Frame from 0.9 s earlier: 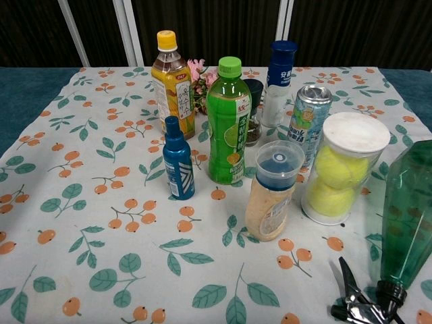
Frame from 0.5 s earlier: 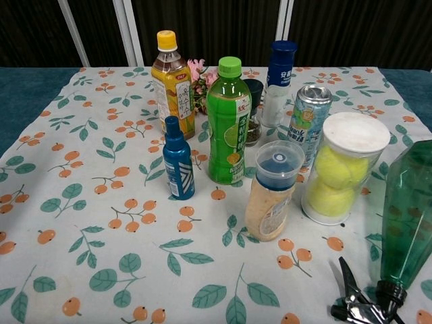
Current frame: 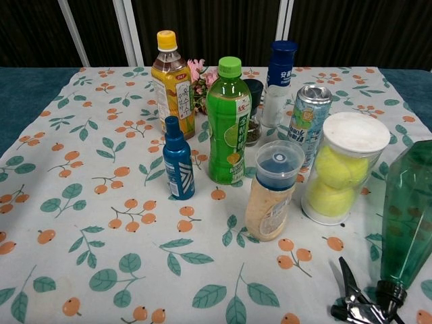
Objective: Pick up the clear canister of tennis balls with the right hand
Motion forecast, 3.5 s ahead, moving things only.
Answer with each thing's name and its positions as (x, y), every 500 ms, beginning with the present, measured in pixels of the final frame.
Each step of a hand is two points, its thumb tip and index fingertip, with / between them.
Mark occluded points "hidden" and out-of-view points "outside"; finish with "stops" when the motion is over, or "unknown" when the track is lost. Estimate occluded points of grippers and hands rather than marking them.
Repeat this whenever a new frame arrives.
clear canister of tennis balls: (344, 168) (344, 168) (344, 168) (344, 168) (343, 168) (347, 168) (361, 144) (372, 111)
black five-fingered robot hand: outside outside outside (378, 176)/(354, 99) (354, 195)/(338, 122) (347, 194)/(345, 133) (359, 163)/(360, 111) (373, 128)/(375, 81)

